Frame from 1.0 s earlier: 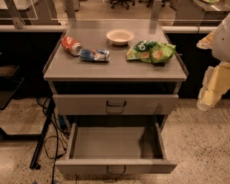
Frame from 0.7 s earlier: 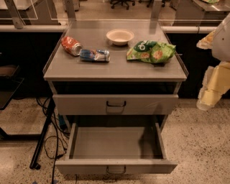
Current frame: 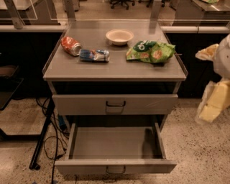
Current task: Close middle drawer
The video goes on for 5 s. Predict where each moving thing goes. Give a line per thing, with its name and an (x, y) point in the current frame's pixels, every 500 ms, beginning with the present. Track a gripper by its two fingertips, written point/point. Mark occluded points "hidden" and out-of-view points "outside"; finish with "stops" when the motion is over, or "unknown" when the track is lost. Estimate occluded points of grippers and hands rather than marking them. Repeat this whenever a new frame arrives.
robot gripper: (196, 55)/(199, 121) (185, 82)/(187, 141) (170, 111)/(170, 138) (159, 131)/(159, 136) (157, 133)/(158, 138) (152, 145)/(153, 150) (149, 154)/(150, 158) (148, 158)/(149, 162) (146, 163)/(147, 166) (145, 164)/(146, 167) (143, 164)/(143, 167)

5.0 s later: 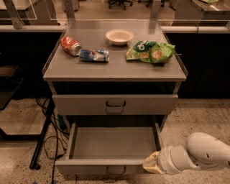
gray drawer with metal handle: (116, 147) (116, 147) (116, 147) (116, 147) (116, 147) (116, 147) (116, 147) (116, 139) (116, 131) (116, 129) (115, 127)
robot gripper: (143, 164)/(143, 167) (141, 166)/(142, 169) (141, 166)/(141, 170) (138, 169)/(139, 173) (137, 171)/(138, 174) (137, 171)/(137, 175) (137, 171)/(137, 176) (141, 157)/(139, 182) (141, 148)/(135, 178) (140, 146)/(138, 156) (140, 145)/(141, 148)

